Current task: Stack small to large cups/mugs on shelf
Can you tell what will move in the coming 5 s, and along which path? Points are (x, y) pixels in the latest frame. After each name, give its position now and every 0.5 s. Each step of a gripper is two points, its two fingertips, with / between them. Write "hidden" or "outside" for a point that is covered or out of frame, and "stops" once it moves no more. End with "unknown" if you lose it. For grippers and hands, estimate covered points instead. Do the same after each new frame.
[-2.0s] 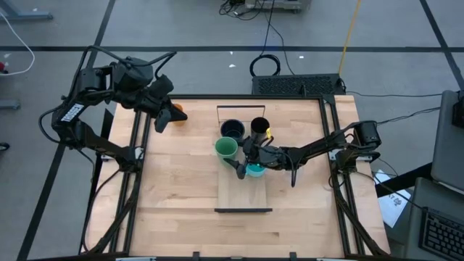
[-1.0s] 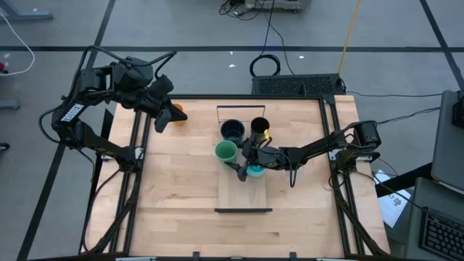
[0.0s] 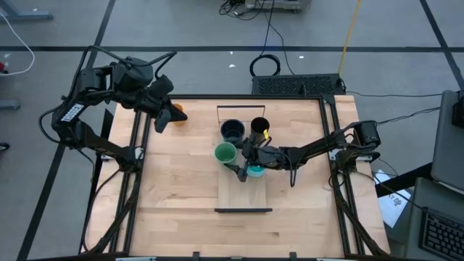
robot's left gripper: (186, 118)/(187, 119) (186, 118)/(187, 119) (186, 118)/(187, 119) (186, 118)/(187, 119) (186, 118)/(187, 119) (186, 118)/(187, 119) (186, 118)/(186, 120) (183, 120)/(184, 121) (180, 112)/(181, 114) (180, 115)/(181, 117) (183, 127)/(184, 128)
robot's right gripper: (224, 162)/(230, 145) (224, 161)/(230, 144) (224, 163)/(230, 146) (224, 164)/(230, 146) (225, 167)/(231, 149) (227, 167)/(232, 149) (229, 168)/(234, 150) (238, 165)/(242, 147) (254, 151)/(257, 136) (255, 151)/(257, 146) (280, 180)/(281, 172)

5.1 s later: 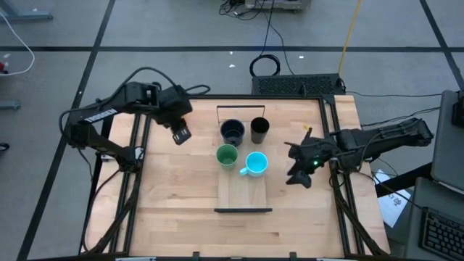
robot's left gripper: (185, 127)/(186, 128) (191, 128)/(192, 130) (191, 130)/(192, 131) (191, 130)/(191, 131) (191, 130)/(191, 131) (191, 130)/(191, 131) (191, 131)/(192, 133) (191, 131)/(192, 132) (191, 130)/(192, 131) (194, 131)/(195, 133) (194, 137)/(195, 139)
robot's right gripper: (285, 183)/(286, 175) (295, 185)/(295, 176) (295, 182)/(294, 173) (298, 180)/(297, 172) (299, 179)/(298, 170) (297, 181)/(296, 173) (298, 177)/(298, 177) (299, 174)/(299, 174) (294, 177)/(294, 177) (283, 189)/(283, 189) (271, 193)/(271, 193)

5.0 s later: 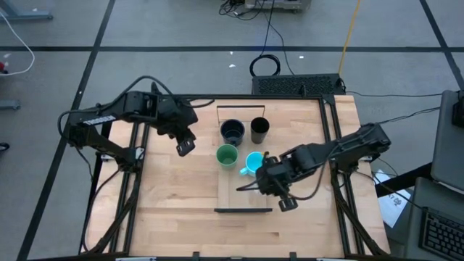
robot's right gripper: (271, 193)/(271, 193) (266, 196)/(266, 196) (262, 197)/(262, 197) (262, 206)/(262, 206) (259, 203)/(259, 203) (260, 201)/(260, 201) (260, 204)/(260, 204) (260, 205)/(258, 201) (262, 206)/(260, 199) (261, 203)/(259, 194) (262, 198)/(260, 188)

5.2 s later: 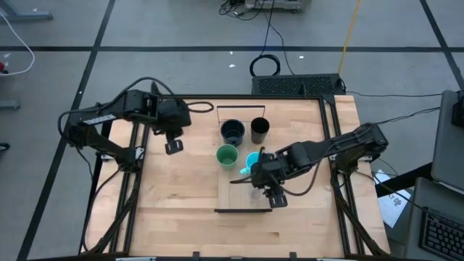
orange cup: hidden hidden (176, 115) (176, 115) (176, 115) (176, 115) (176, 115) (185, 122) (196, 145) (206, 173) (217, 175)
robot's left gripper: (183, 133)/(183, 134) (176, 117)/(177, 120) (170, 117)/(173, 127) (174, 111)/(178, 118) (176, 113)/(180, 120) (178, 114)/(180, 117) (177, 120)/(177, 120) (180, 127)/(180, 127) (189, 149)/(189, 149) (198, 178)/(198, 178) (211, 179)/(211, 179)
robot's right gripper: (263, 194)/(261, 184) (269, 173)/(269, 162) (280, 162)/(281, 151) (282, 156)/(283, 146) (280, 151)/(281, 141) (279, 150)/(281, 141) (279, 150)/(281, 141) (279, 147)/(281, 137) (280, 136)/(282, 126) (273, 141)/(275, 132) (267, 133)/(271, 124)

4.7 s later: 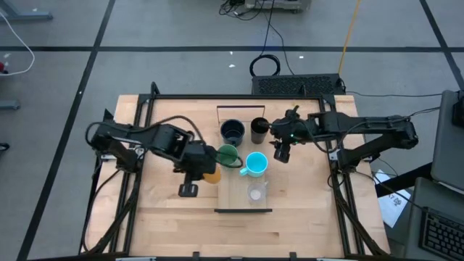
orange cup: (210, 173) (221, 177) (227, 183) (229, 188) stops
robot's left gripper: (201, 177)/(201, 177) (213, 181)/(213, 181) (220, 187)/(220, 187) (223, 191)/(223, 191) (223, 195)/(223, 195) (223, 195)/(223, 195) (223, 194)/(223, 194) (222, 194)/(223, 201) (228, 197)/(229, 205) (232, 194)/(233, 201) (234, 193)/(235, 200)
robot's right gripper: (270, 142)/(273, 133) (271, 123)/(274, 114) (274, 113)/(278, 103) (277, 111)/(281, 101) stops

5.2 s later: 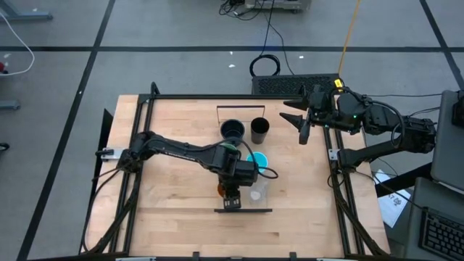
robot's left gripper: (233, 193)/(234, 200) (229, 180)/(231, 187) (216, 129)/(220, 136) (187, 126)/(189, 135) (168, 133)/(164, 146) (159, 139)/(156, 150) (156, 117)/(157, 125) (162, 146)/(159, 154) (175, 159)/(172, 167) (181, 157)/(179, 164) (182, 161)/(180, 168)
robot's right gripper: (280, 113)/(284, 103) (281, 113)/(285, 103) (293, 112)/(297, 103) (310, 122)/(311, 113) (337, 125)/(336, 114) (333, 131)/(332, 121) (323, 137)/(323, 127) (314, 146)/(313, 135) (302, 159)/(299, 149) (294, 164)/(292, 155) (289, 157)/(288, 149)

